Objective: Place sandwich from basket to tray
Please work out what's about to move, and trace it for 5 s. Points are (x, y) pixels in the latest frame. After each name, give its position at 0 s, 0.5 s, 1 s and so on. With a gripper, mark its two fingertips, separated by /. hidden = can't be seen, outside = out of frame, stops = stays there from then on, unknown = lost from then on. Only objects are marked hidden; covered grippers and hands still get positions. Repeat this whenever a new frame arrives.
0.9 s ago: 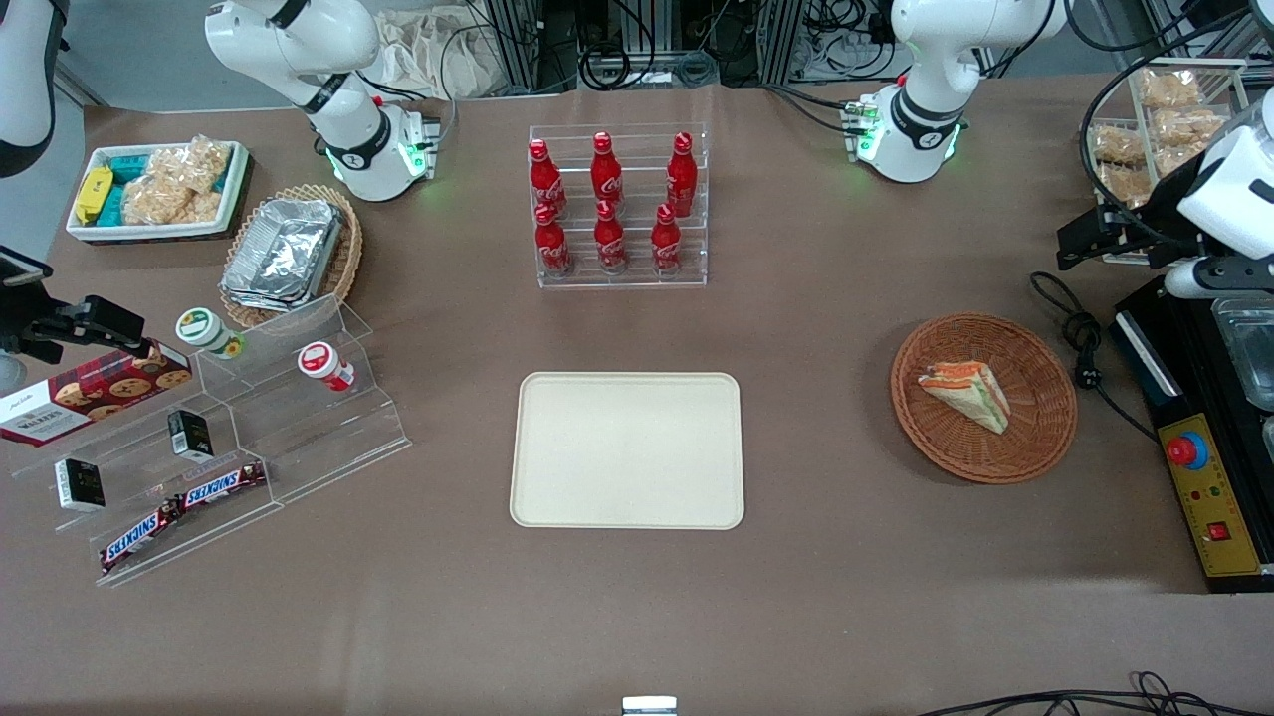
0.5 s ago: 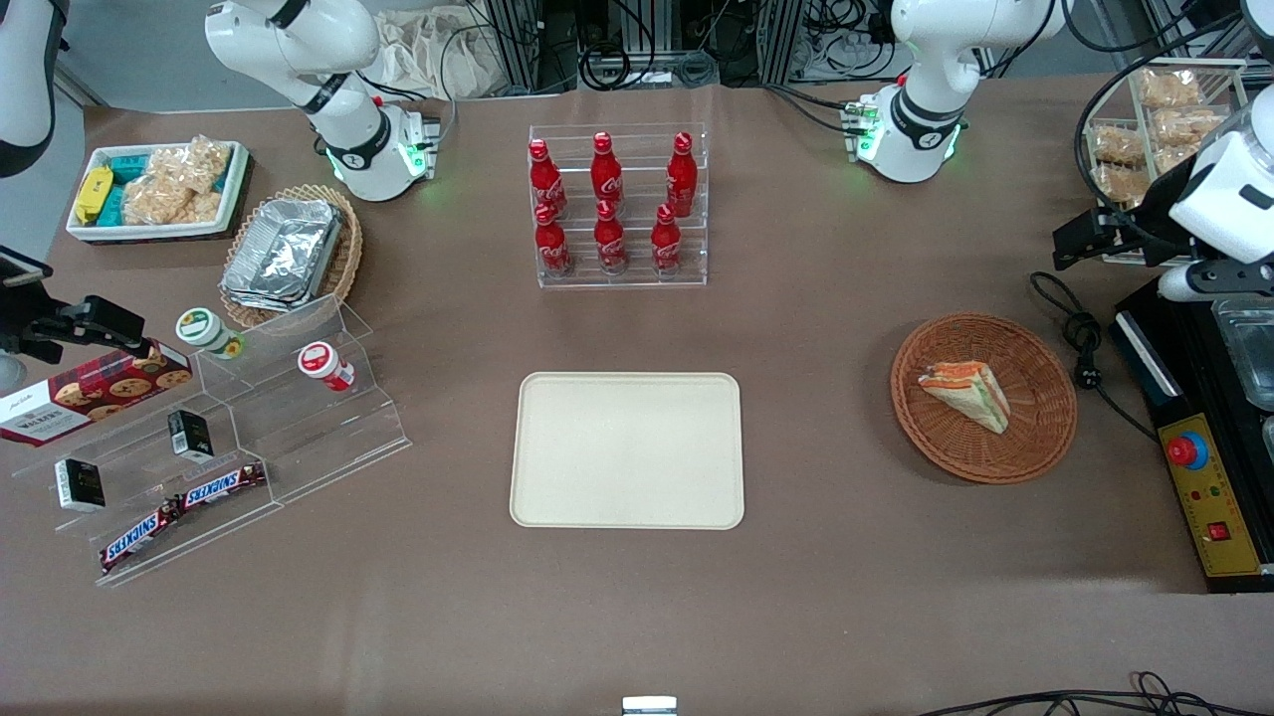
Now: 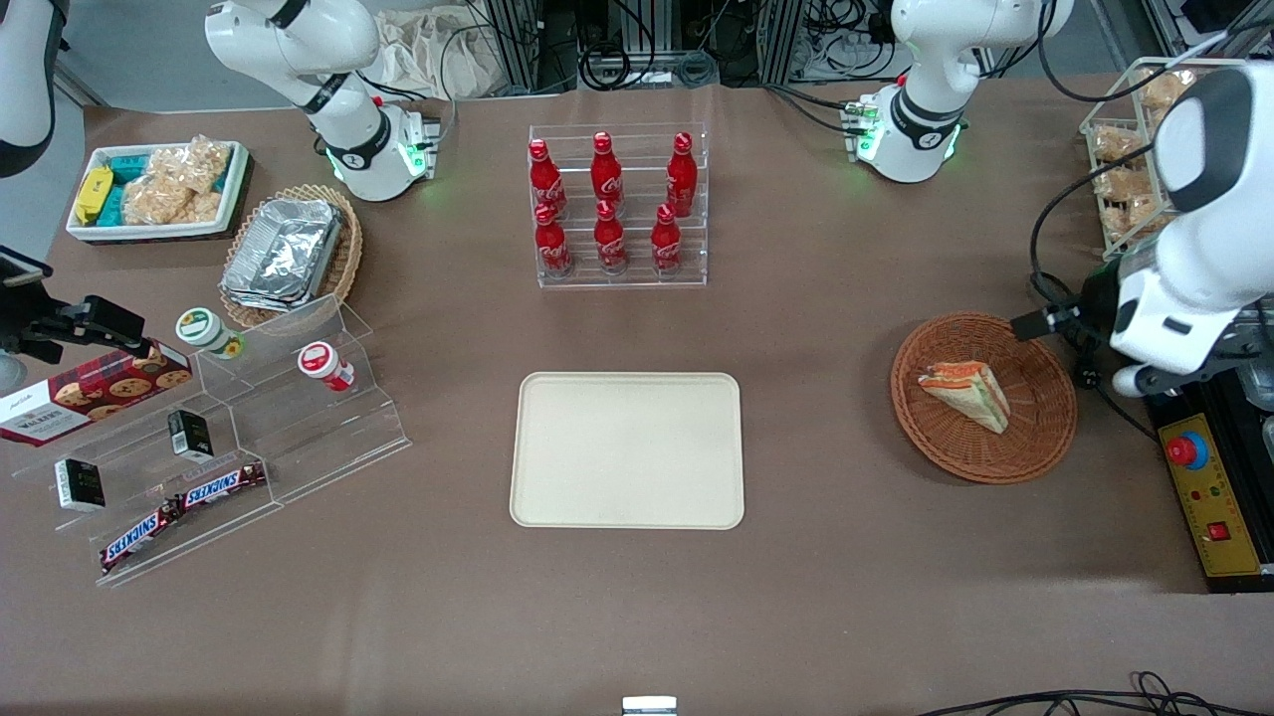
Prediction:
triangular wrapped sandwich: (967, 394) (968, 394) (969, 395) (970, 395) (971, 396) (876, 412) (780, 427) (707, 439) stops
right gripper: (1013, 322)/(1021, 338) (969, 365)/(977, 381) (967, 373)/(975, 390) (964, 381)/(973, 399) (961, 390)/(971, 408) (865, 411)/(884, 424) (769, 433)/(796, 439) (717, 432)/(749, 436) (817, 358)/(840, 370) (916, 284)/(931, 304) (999, 221)/(1007, 249)

